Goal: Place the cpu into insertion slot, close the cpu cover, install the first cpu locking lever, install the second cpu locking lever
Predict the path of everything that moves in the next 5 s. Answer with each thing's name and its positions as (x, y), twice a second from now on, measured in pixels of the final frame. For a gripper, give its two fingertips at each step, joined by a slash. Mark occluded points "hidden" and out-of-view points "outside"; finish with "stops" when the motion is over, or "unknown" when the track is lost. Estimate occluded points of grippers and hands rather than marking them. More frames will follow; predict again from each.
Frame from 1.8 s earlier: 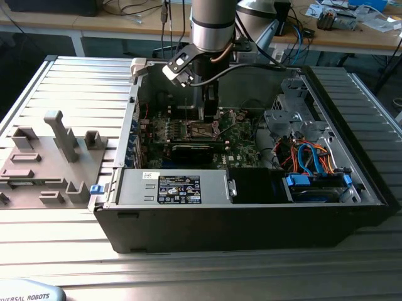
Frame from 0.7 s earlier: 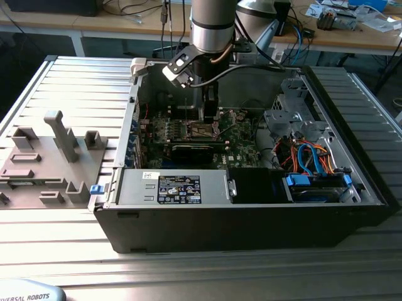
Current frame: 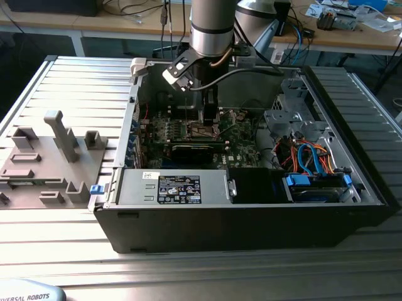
square silver CPU: (209, 120) (209, 120) (209, 121) (209, 121) (209, 121) (208, 123) (208, 125) (207, 127) stops
gripper: (209, 124)/(208, 112) (209, 125)/(207, 113) (208, 125)/(207, 113) (208, 126)/(207, 114) (208, 126)/(207, 114) (208, 126)/(207, 114) (208, 130)/(207, 118) stops

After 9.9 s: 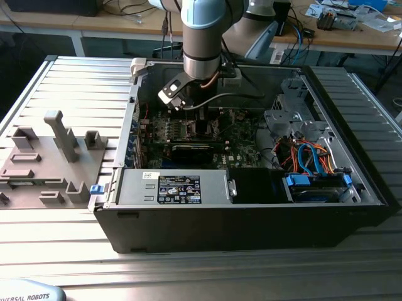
gripper: (201, 136)/(200, 125) (201, 136)/(200, 125) (201, 137)/(200, 124) (201, 136)/(200, 123) (201, 135)/(200, 122) (201, 133)/(200, 119) (202, 129)/(201, 118) (202, 124)/(201, 119) (198, 122)/(198, 121) (198, 119)/(198, 119) (200, 114)/(200, 114)

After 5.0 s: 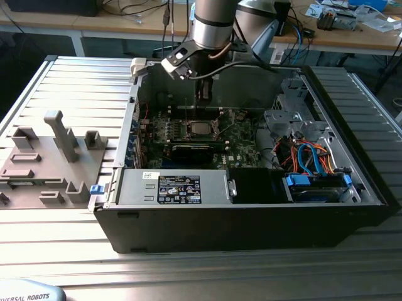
gripper: (200, 114)/(200, 114) (200, 110)/(200, 110) (200, 107)/(200, 107) (200, 107)/(200, 107) (200, 107)/(200, 107) (201, 107)/(201, 107) (202, 107)/(202, 107) stops

